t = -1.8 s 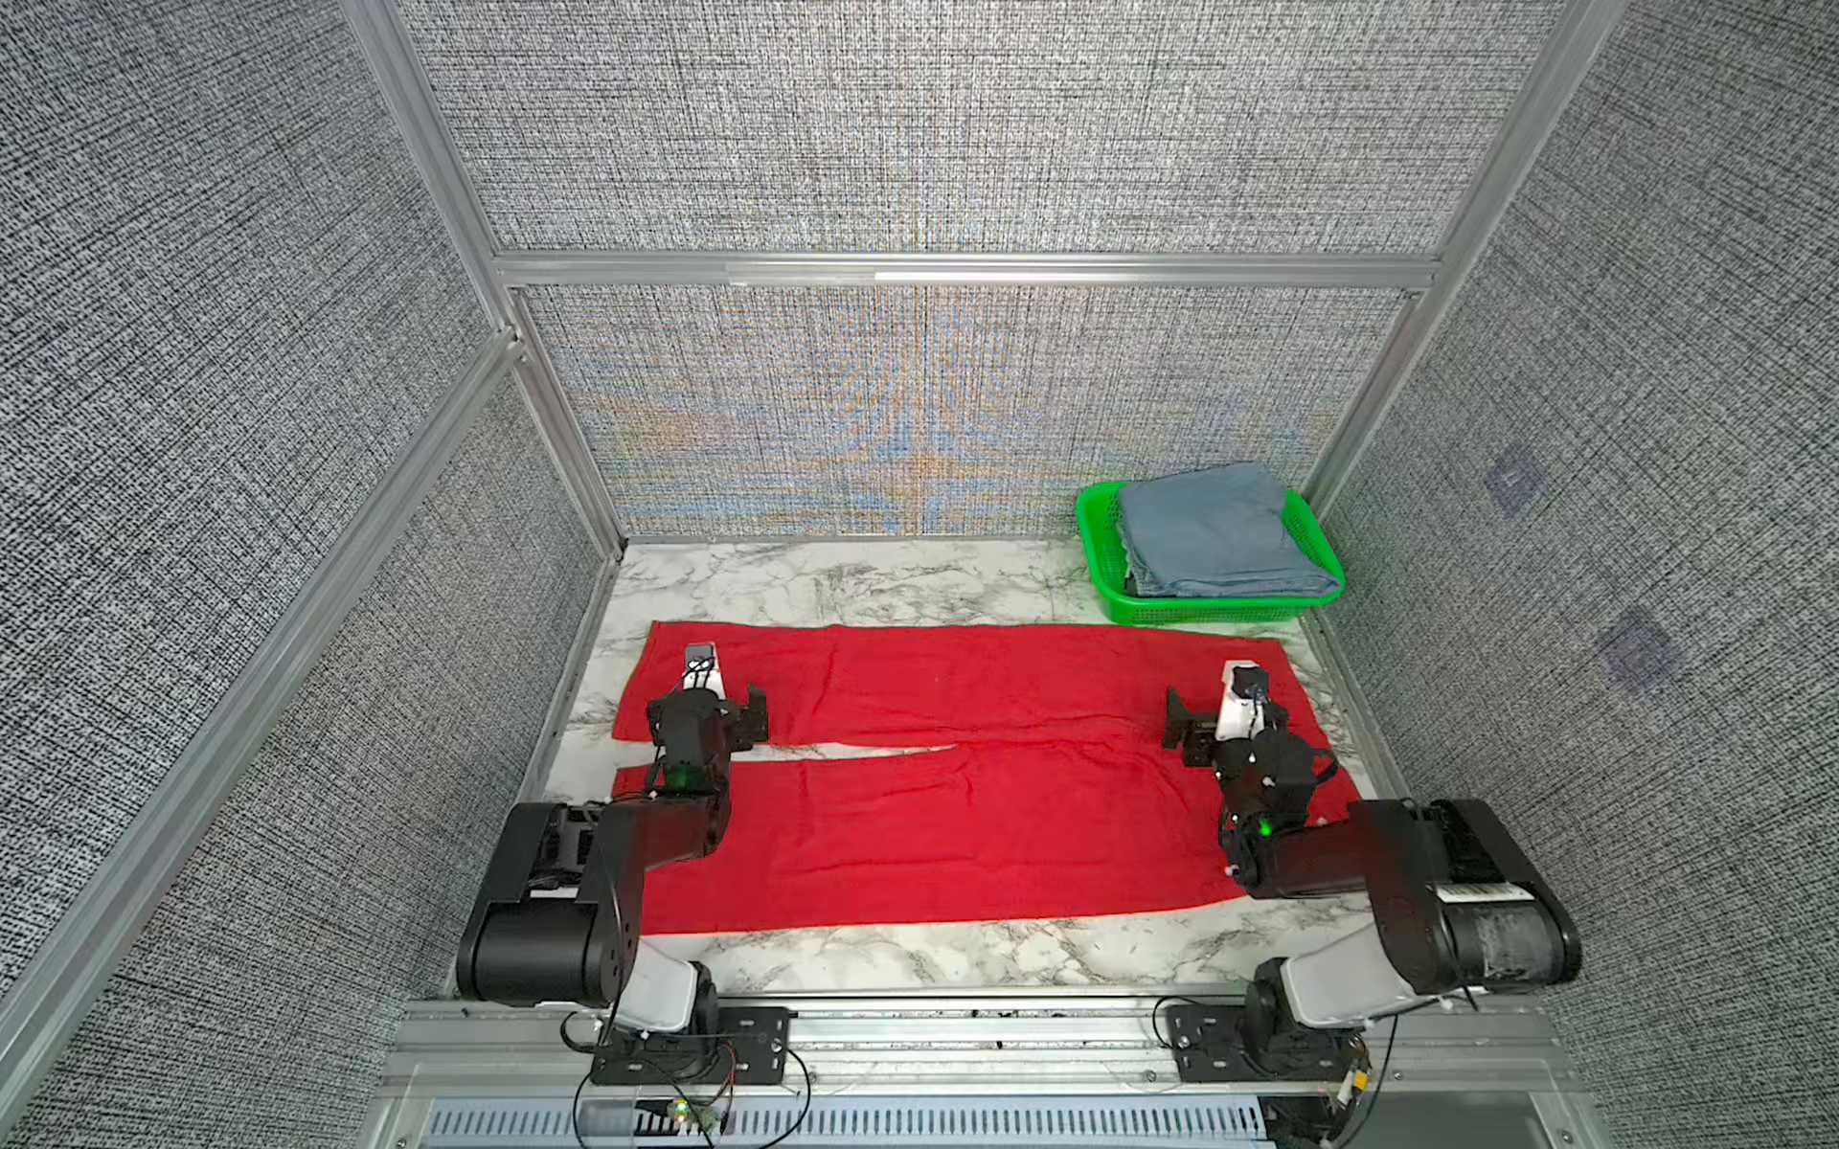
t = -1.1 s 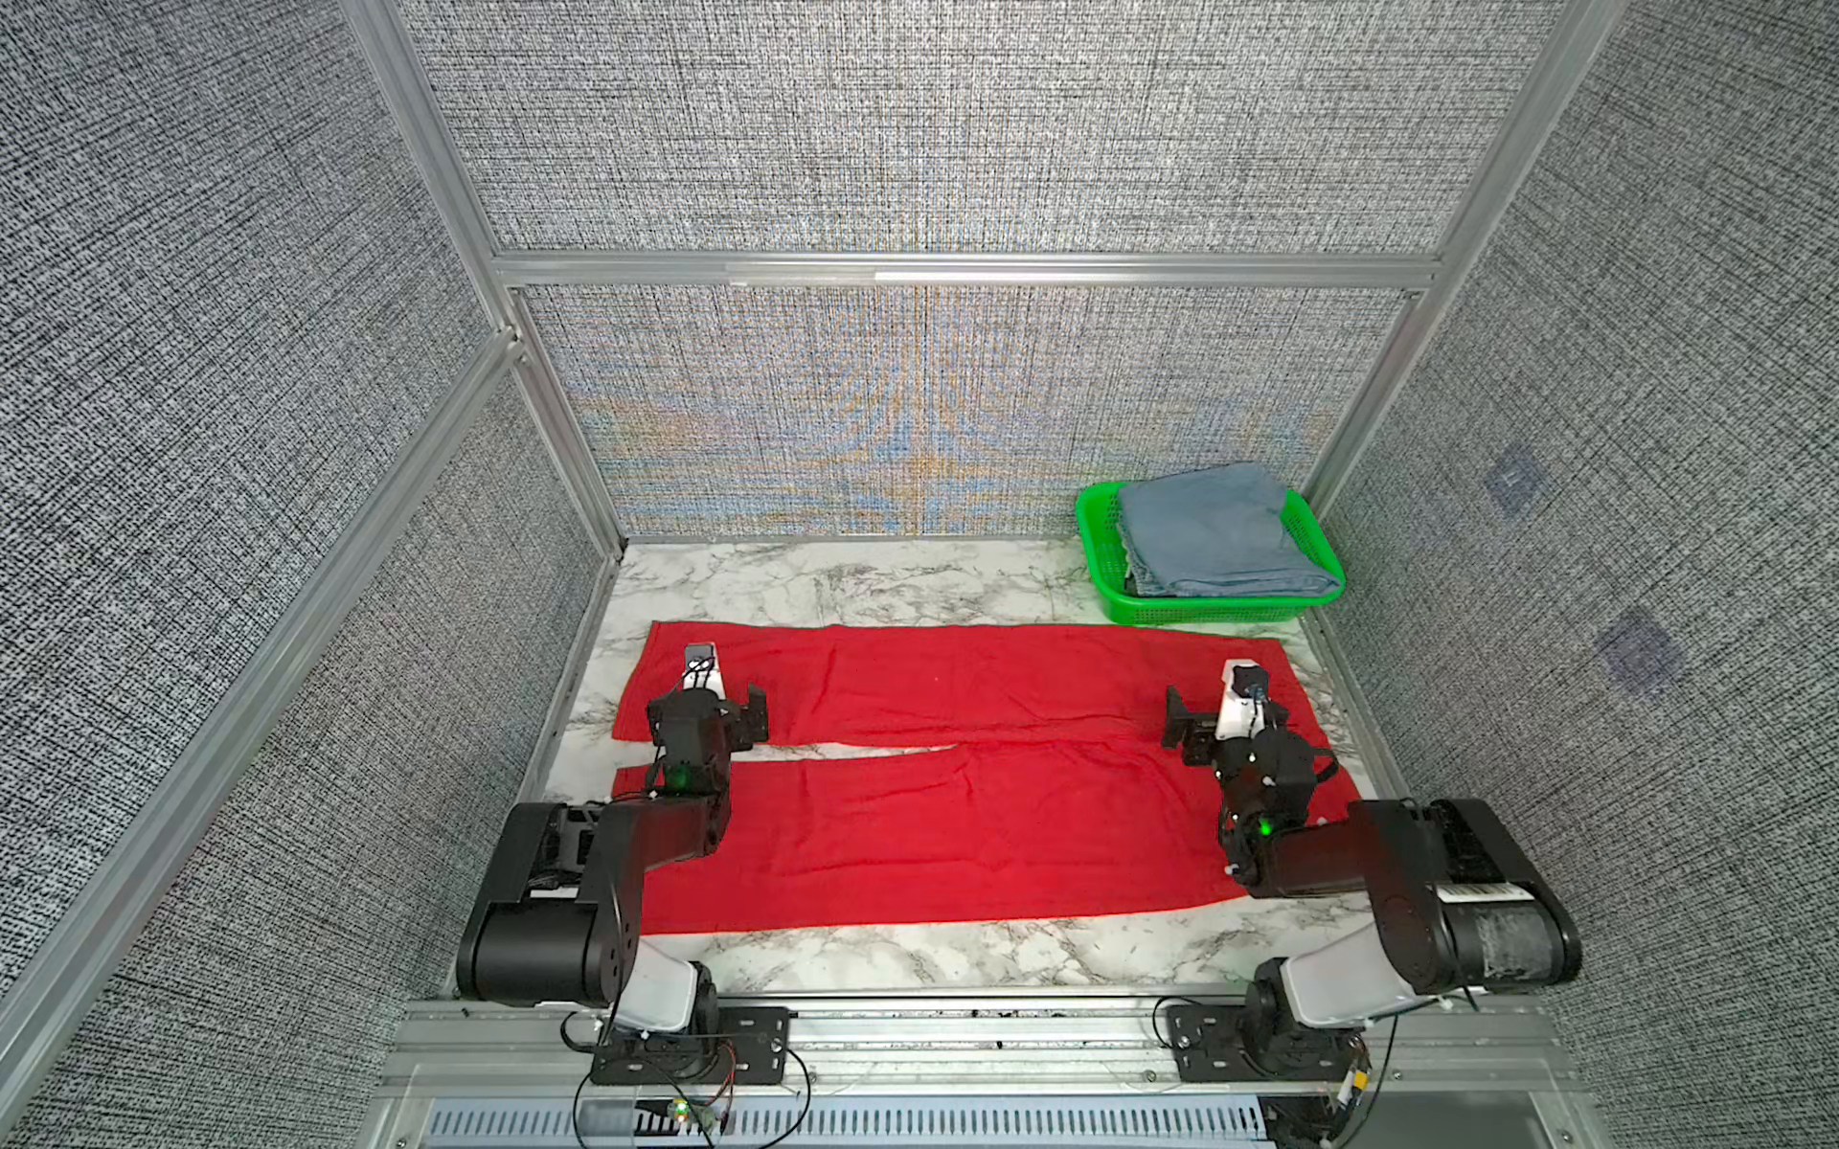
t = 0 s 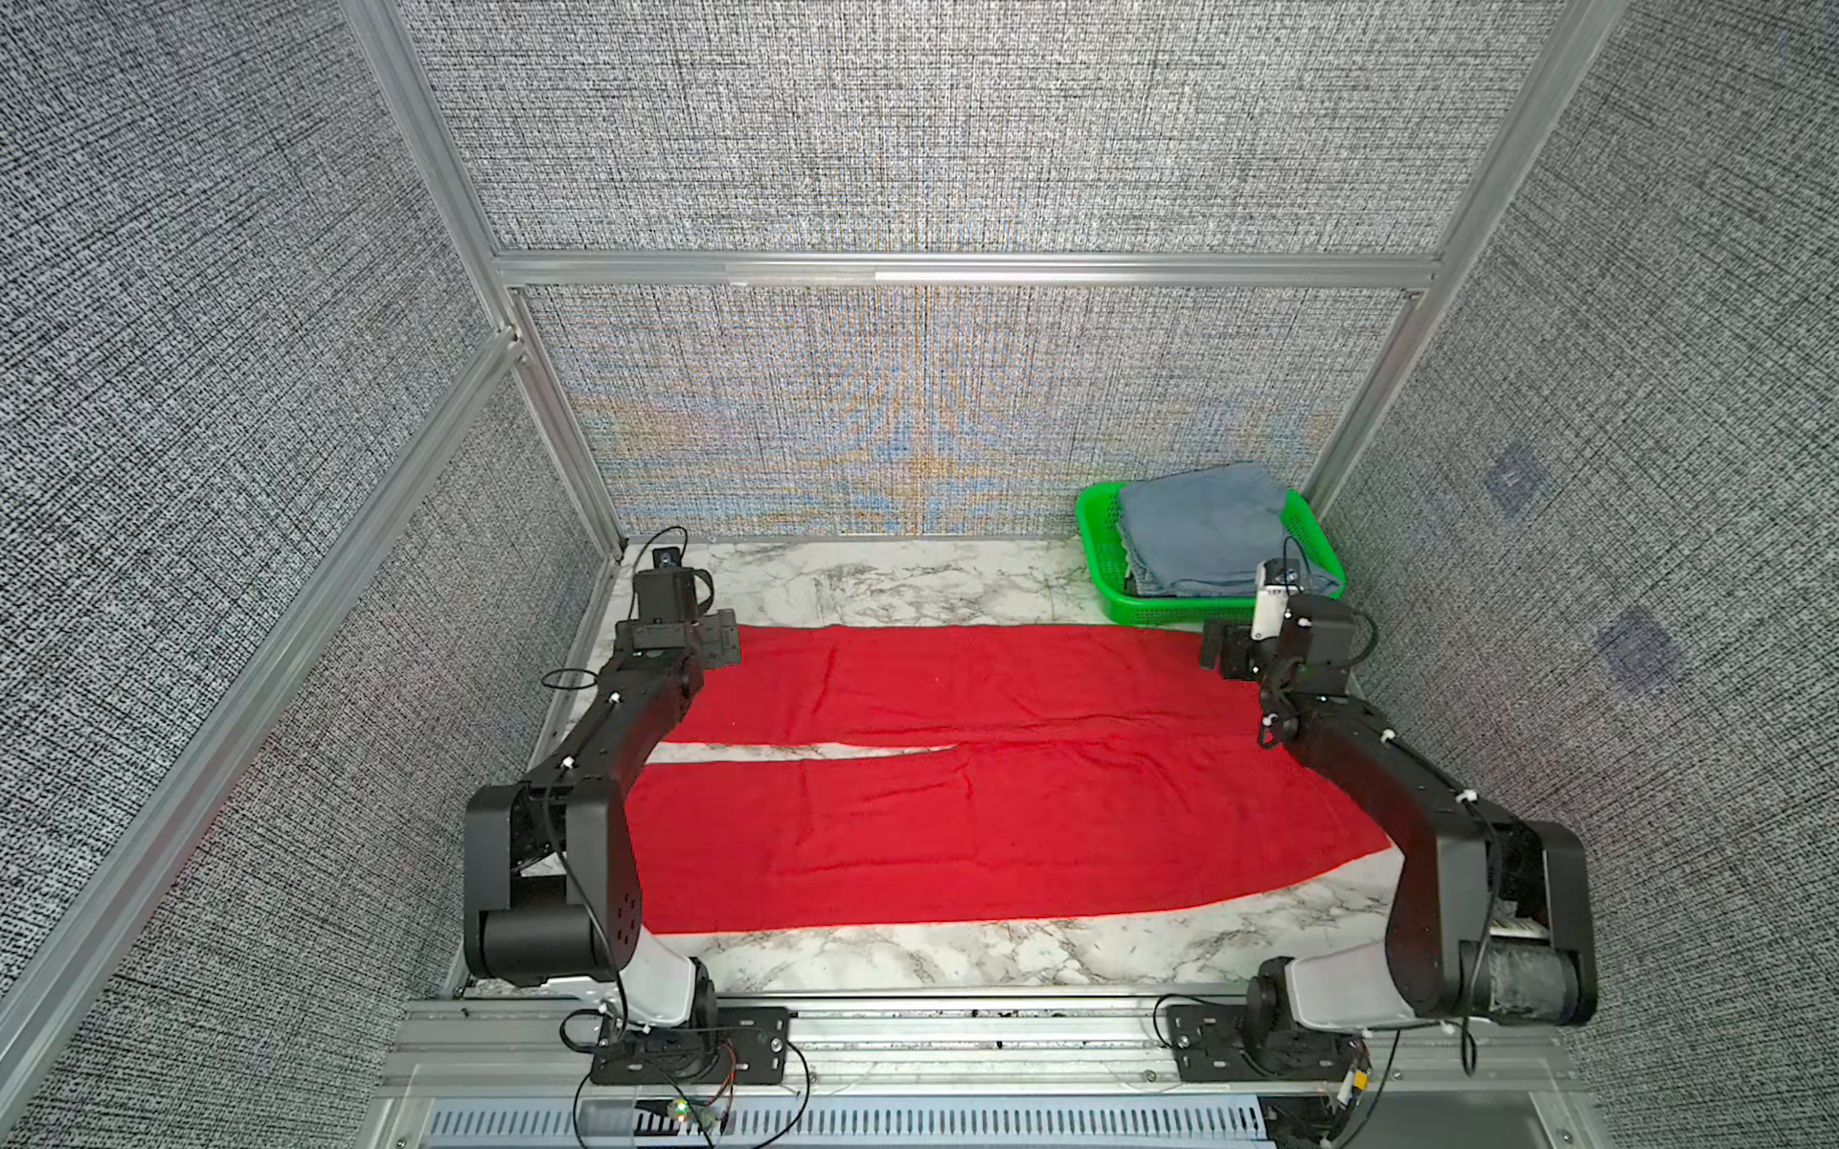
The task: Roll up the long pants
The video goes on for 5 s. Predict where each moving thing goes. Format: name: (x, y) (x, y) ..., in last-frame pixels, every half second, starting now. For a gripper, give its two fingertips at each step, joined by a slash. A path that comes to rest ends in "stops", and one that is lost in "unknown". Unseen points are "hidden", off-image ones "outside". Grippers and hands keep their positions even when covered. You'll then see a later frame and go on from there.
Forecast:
robot's left gripper: (644, 636)/(715, 627) (643, 633)/(704, 624) (645, 635)/(700, 624) (648, 631)/(700, 621) (638, 630)/(686, 618) (640, 601)/(678, 591) (643, 614)/(676, 606) (645, 638)/(676, 627) stops
robot's right gripper: (1209, 621)/(1283, 624) (1236, 655)/(1302, 669) (1249, 635)/(1305, 650) (1255, 628)/(1301, 640) (1254, 640)/(1297, 649) stops

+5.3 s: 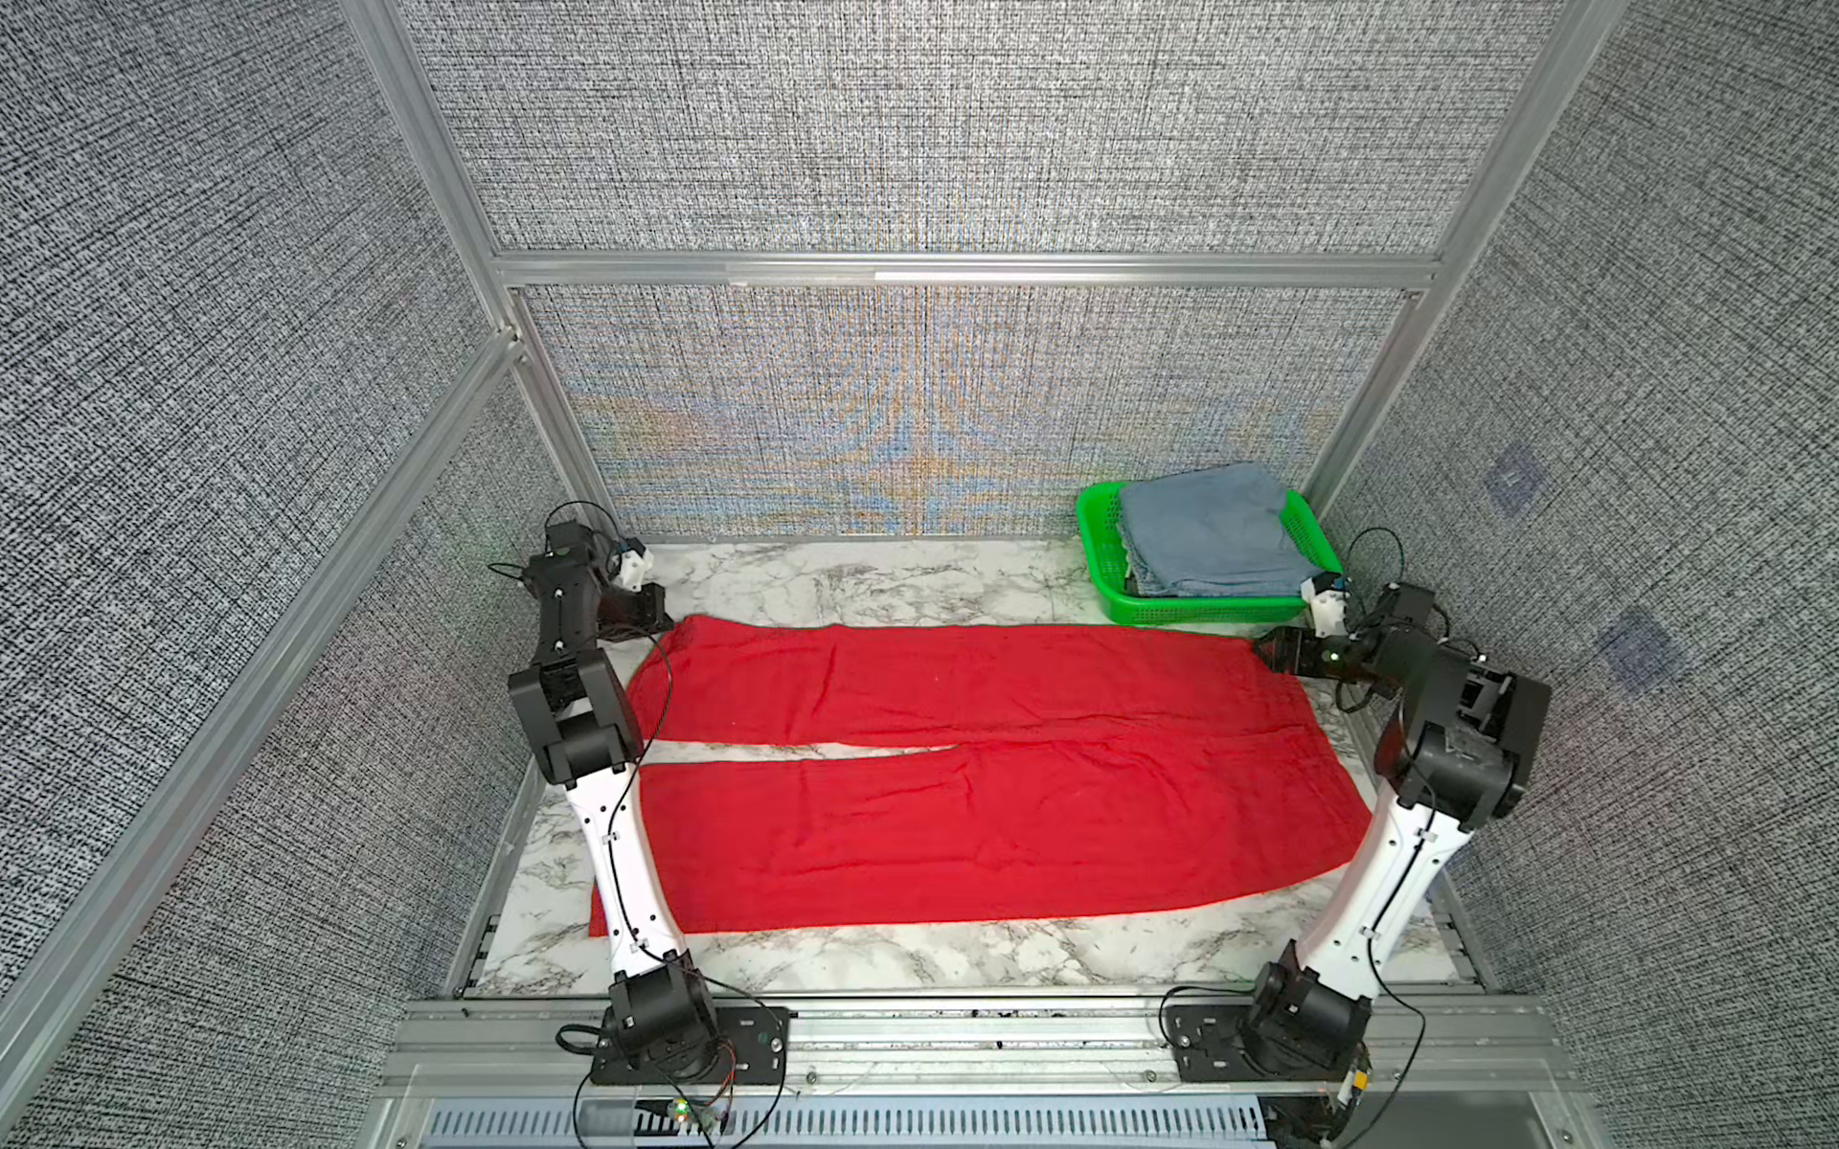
robot's right gripper: (1253, 648)/(1294, 652) (1254, 645)/(1293, 648) (1251, 638)/(1288, 638) (1252, 638)/(1285, 637) (1247, 645)/(1273, 644) (1254, 653)/(1261, 653) (1254, 661)/(1257, 662) (1258, 658)/(1261, 658) (1271, 636)/(1274, 636) (1293, 619)/(1296, 619) (1309, 631)/(1312, 631)

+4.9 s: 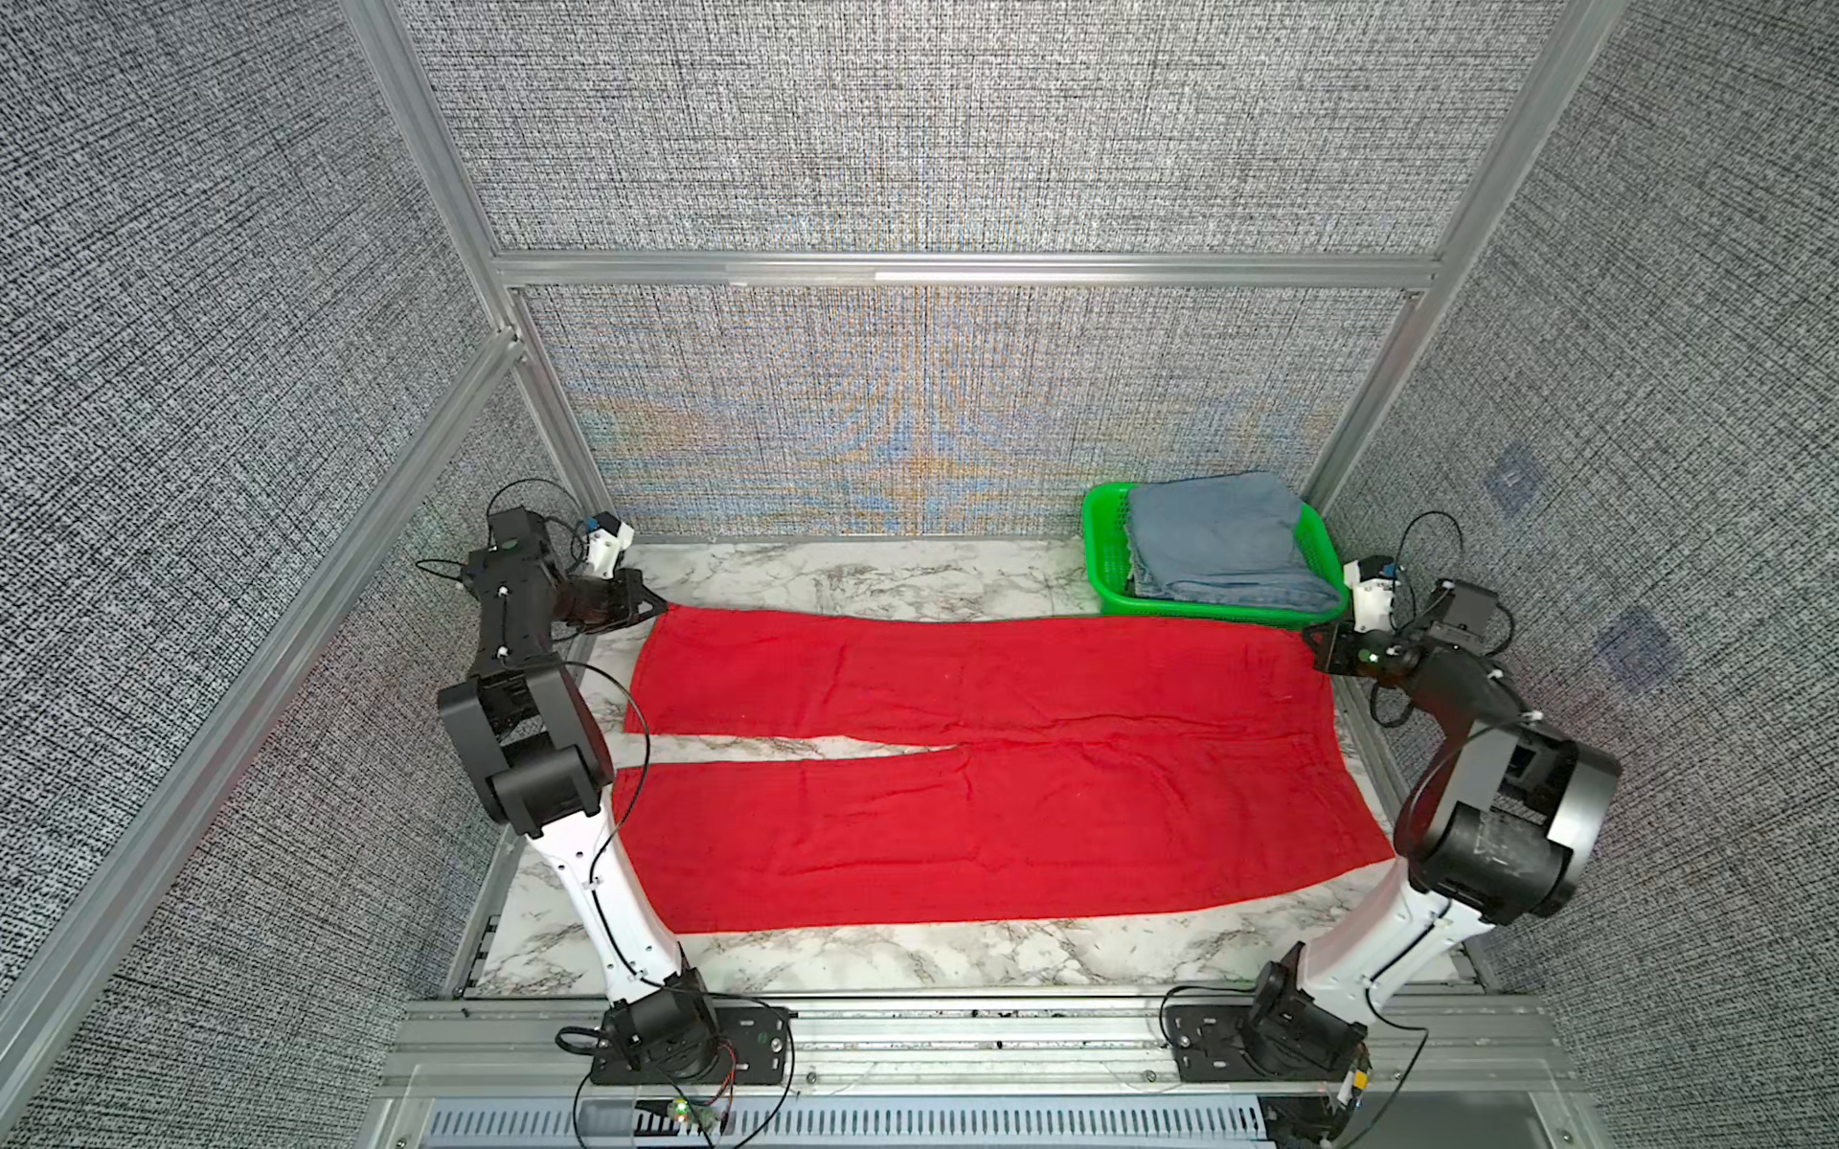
red long pants: (977, 770) (982, 770) (988, 776) (1000, 791) (1003, 808) (1001, 815) (996, 820) stops
robot's left gripper: (661, 607)/(664, 606) (661, 627)/(663, 626) (675, 651)/(678, 650) (619, 655)/(622, 654) (600, 668)/(602, 666) (594, 680)/(596, 677) (612, 663)/(614, 661) (608, 669)/(611, 667) (594, 690)/(598, 688) (614, 671)/(616, 669) (635, 649)/(638, 648)
robot's right gripper: (1307, 630)/(1310, 631) (1314, 633)/(1318, 634) (1327, 657)/(1331, 657) (1398, 704)/(1402, 706) (1432, 734)/(1435, 737) (1436, 759)/(1439, 763) (1432, 758)/(1436, 761) (1421, 791)/(1424, 795) (1439, 833)/(1441, 837) (1429, 840)/(1430, 844) (1416, 793)/(1449, 862)

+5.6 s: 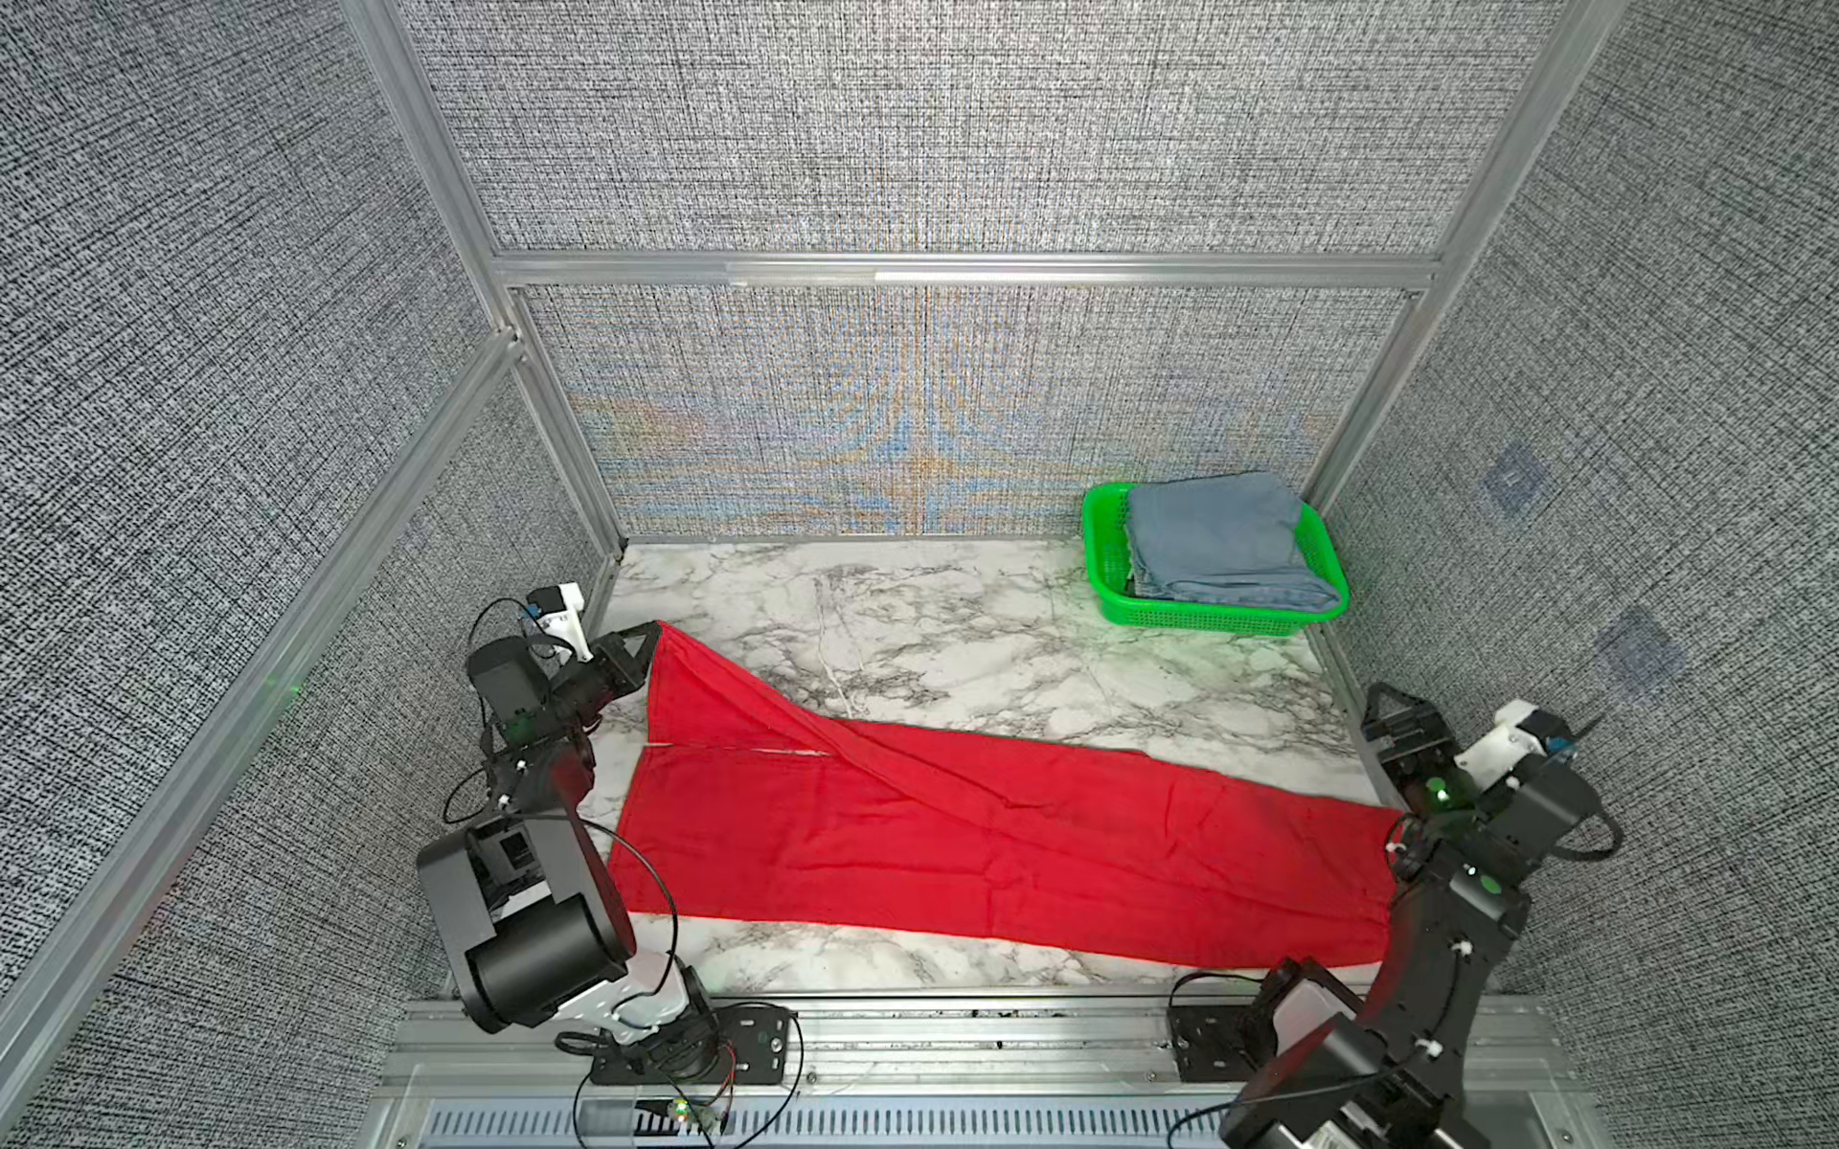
red long pants: (994, 830) (994, 827) (988, 822) (960, 812) (963, 822) stops
robot's left gripper: (653, 628)/(655, 627) (654, 616)/(656, 615) (634, 578)/(637, 577) (617, 545)/(621, 544) (616, 644)/(621, 644) (567, 699)/(588, 692) (531, 694)/(618, 662) (618, 656)/(680, 619) (662, 689)/(733, 670) (681, 694)/(750, 688) (704, 695)/(772, 698)
robot's right gripper: (1379, 686)/(1413, 739) (1358, 584)/(1404, 630) (1299, 553)/(1352, 595) (1265, 587)/(1329, 619) (1272, 617)/(1337, 653) (1272, 638)/(1337, 674) (1268, 649)/(1332, 683) (1233, 657)/(1292, 685) (1208, 678)/(1267, 702) (1210, 701)/(1276, 716) (1185, 699)/(1254, 699)

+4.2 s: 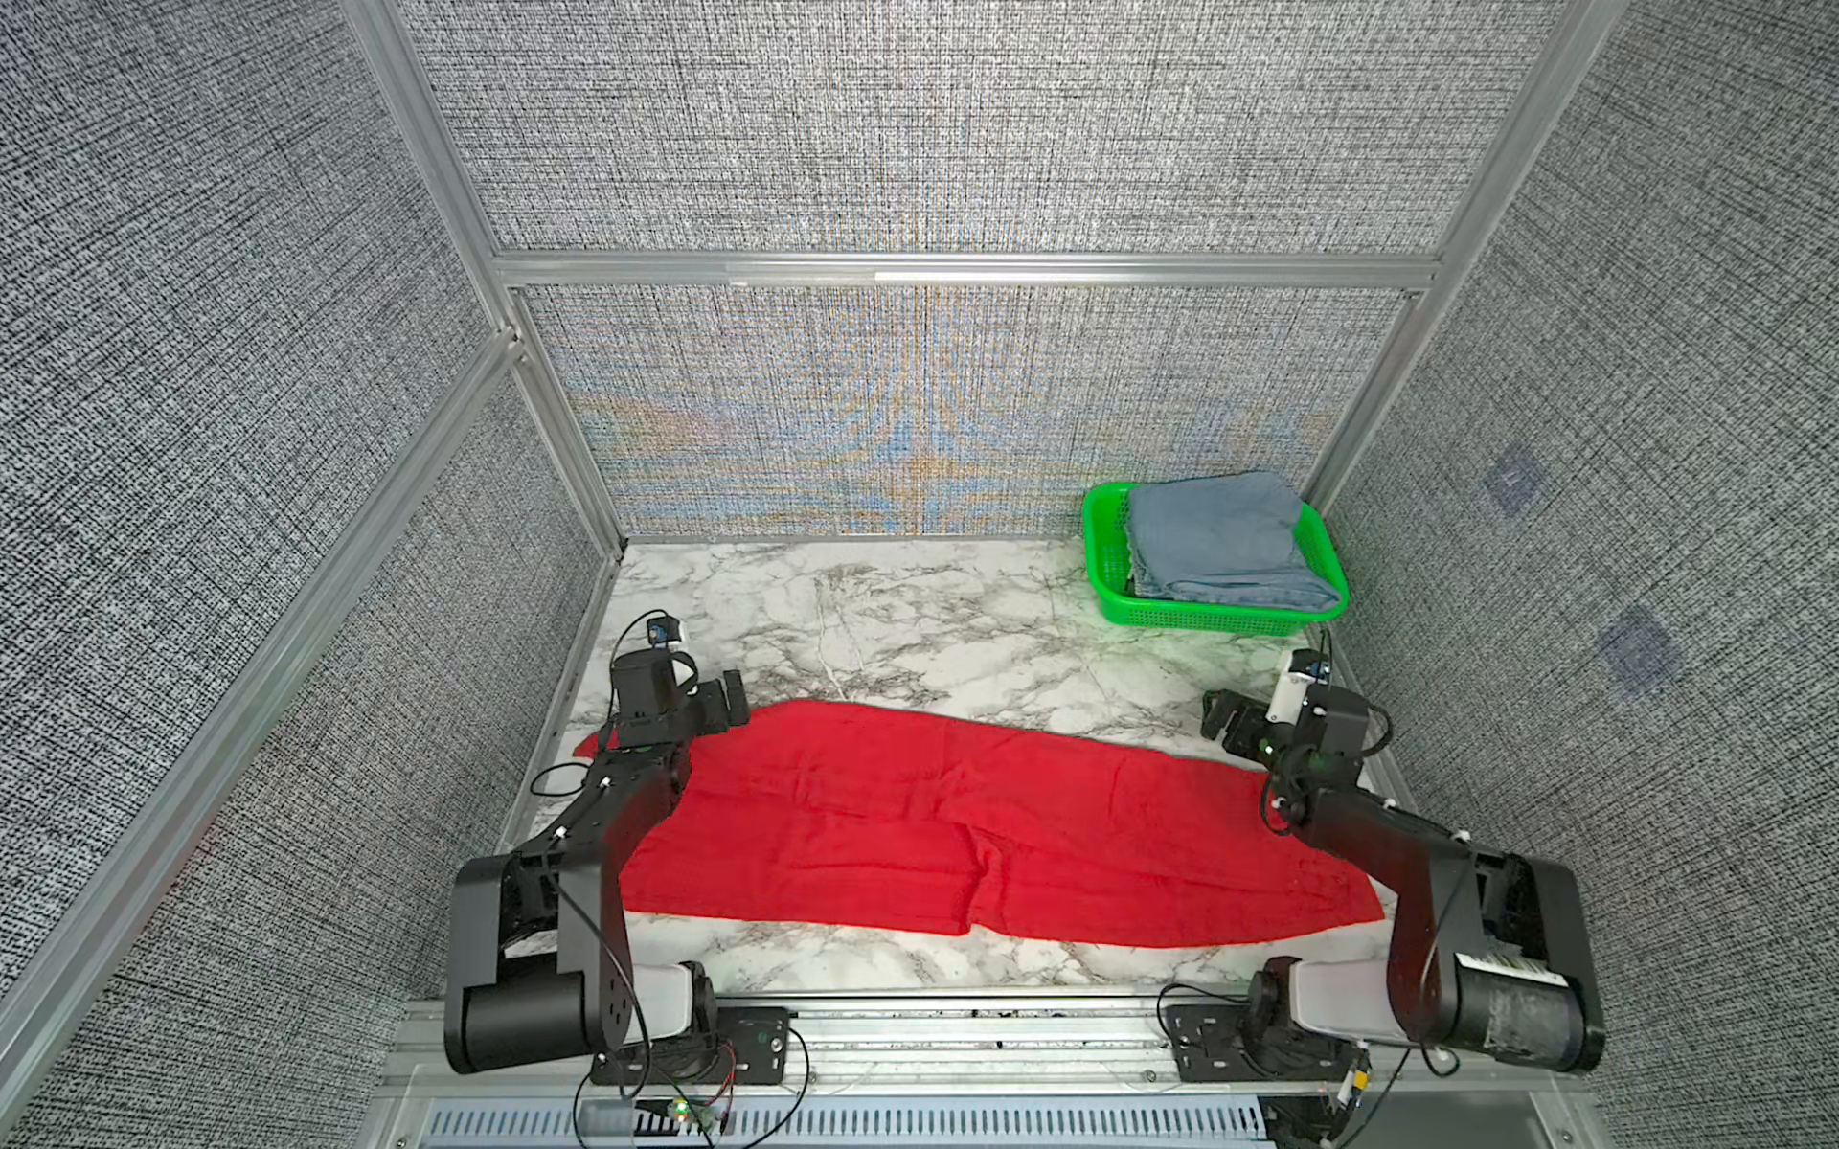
robot's left gripper: (666, 689)/(737, 678) (689, 692)/(758, 690) (699, 687)/(768, 690) (695, 686)/(765, 687) (695, 686)/(765, 687) (695, 686)/(765, 687) (695, 686)/(765, 687) (697, 685)/(764, 687) (676, 659)/(751, 667) (621, 682)/(701, 686) (569, 734)/(631, 726)
robot's right gripper: (1207, 693)/(1269, 714) (1211, 705)/(1280, 716) (1167, 708)/(1234, 704) (1165, 691)/(1233, 687) (1165, 692)/(1234, 688) (1166, 692)/(1234, 688) (1165, 692)/(1234, 688) (1163, 680)/(1232, 674) (1194, 644)/(1259, 623) (1284, 778)/(1350, 759) (1305, 853)/(1361, 836)

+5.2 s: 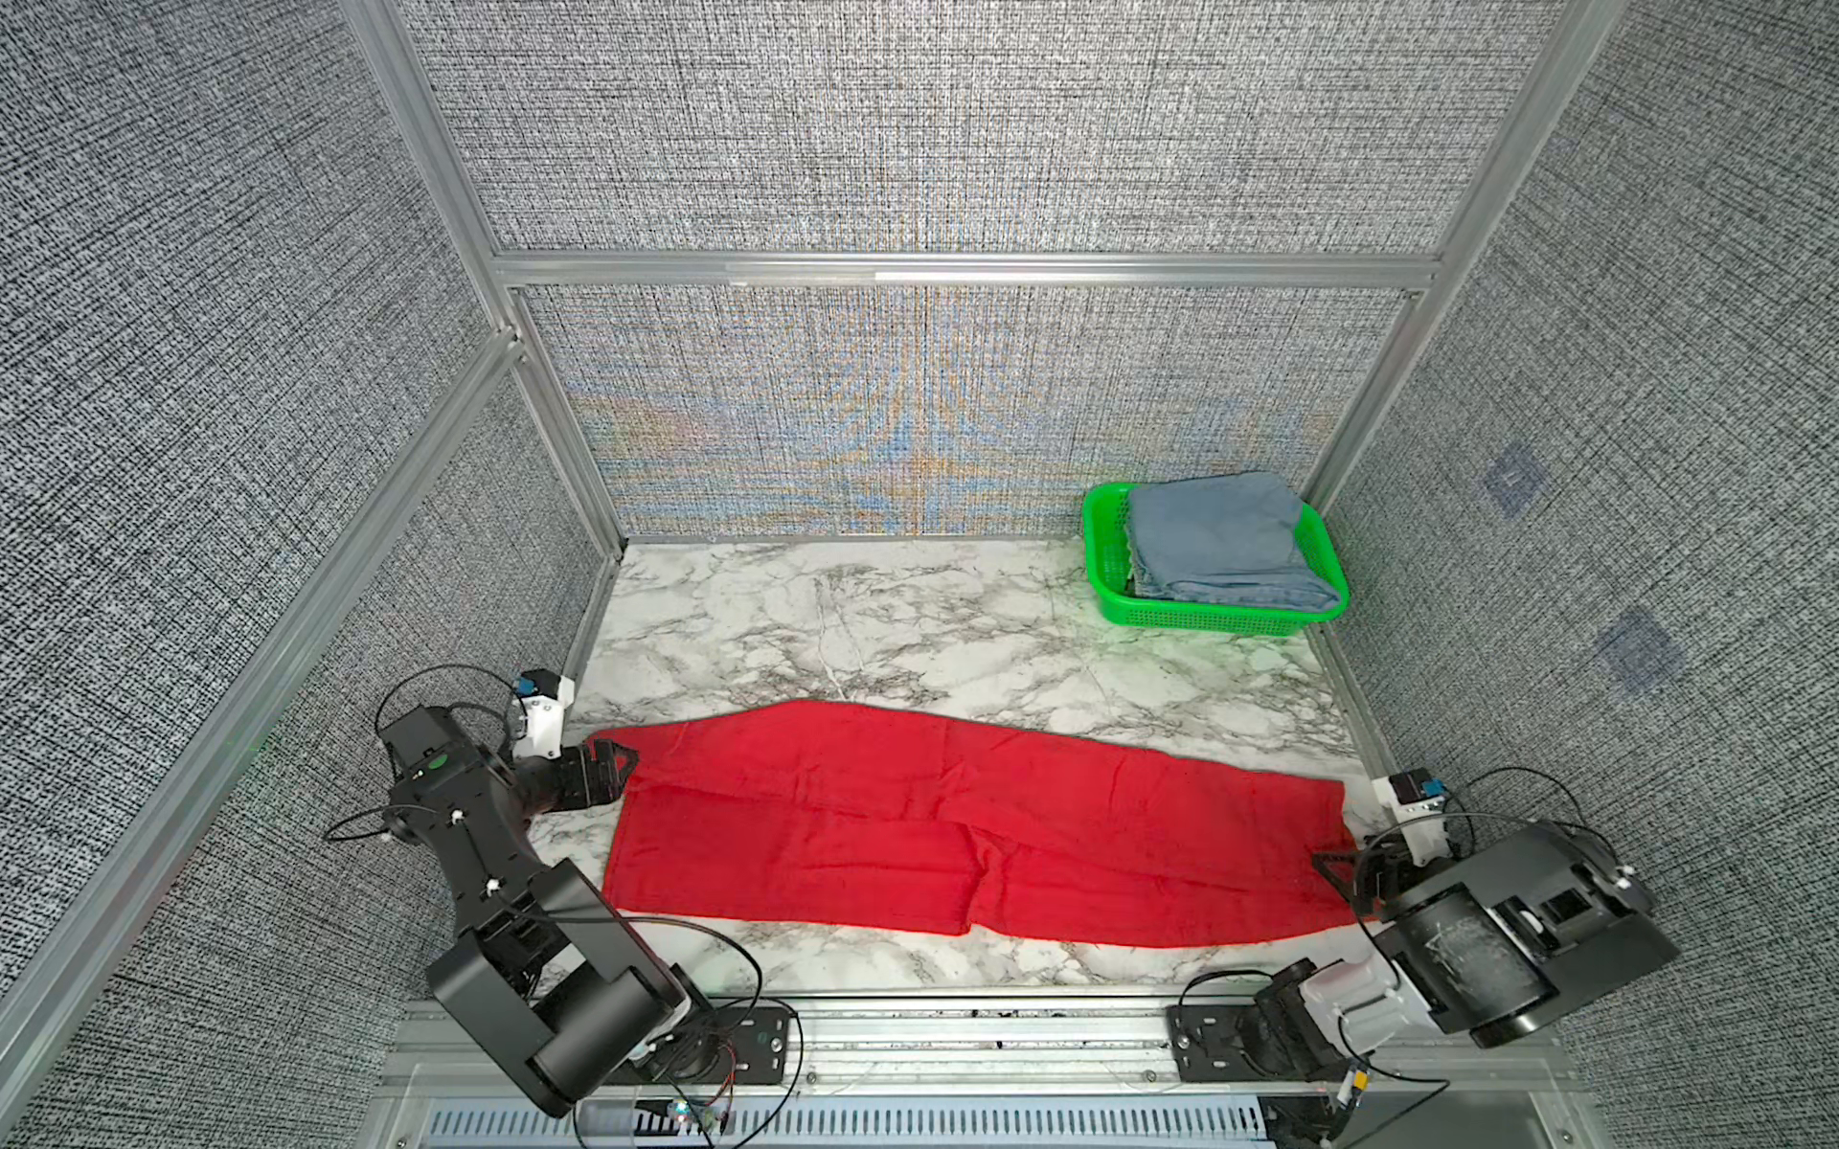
robot's left gripper: (577, 764)/(635, 757) (555, 767)/(594, 757) (573, 772)/(610, 769) (577, 759)/(619, 772) (572, 711)/(621, 740) (566, 743)/(607, 776) (560, 732)/(584, 754) (569, 743)/(588, 763) (574, 745)/(588, 759) (580, 748)/(598, 768) (576, 742)/(589, 756)

